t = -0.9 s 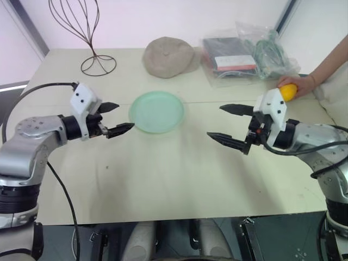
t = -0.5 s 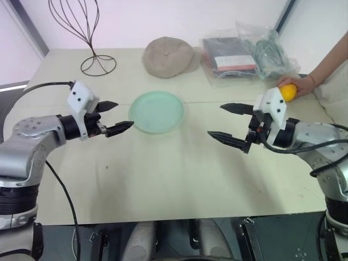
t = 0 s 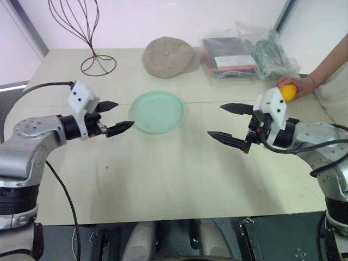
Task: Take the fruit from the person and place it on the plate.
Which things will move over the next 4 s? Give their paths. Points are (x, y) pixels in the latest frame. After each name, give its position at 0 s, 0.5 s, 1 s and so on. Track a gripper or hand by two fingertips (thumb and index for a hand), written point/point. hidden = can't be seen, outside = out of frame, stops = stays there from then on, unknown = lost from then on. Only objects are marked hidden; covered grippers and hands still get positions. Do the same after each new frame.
yellow oblong fruit: (285, 94) (281, 90) (234, 77) (188, 65) (178, 61) (176, 61) (174, 62) (164, 75) (155, 98)
left gripper: (135, 122)/(119, 104) (135, 122)/(120, 104) (135, 119)/(119, 101) (135, 115)/(119, 98) (135, 113)/(118, 96) (135, 109)/(118, 92) (134, 108)/(116, 90) (127, 114)/(109, 97) (120, 125)/(102, 110)
right gripper: (207, 132)/(220, 107) (207, 132)/(220, 107) (195, 119)/(209, 96) (182, 105)/(198, 85) (170, 90)/(187, 74) (161, 81)/(178, 69) (158, 76)/(171, 69) (151, 87)/(162, 81) (143, 107)/(153, 101)
person's hand: (293, 98)/(278, 86) (289, 95)/(275, 83) (241, 76)/(224, 69) (192, 57)/(174, 56) (182, 53)/(162, 52) (182, 55)/(161, 53) (180, 57)/(159, 53) (239, 60)/(227, 57) (296, 81)/(289, 76)

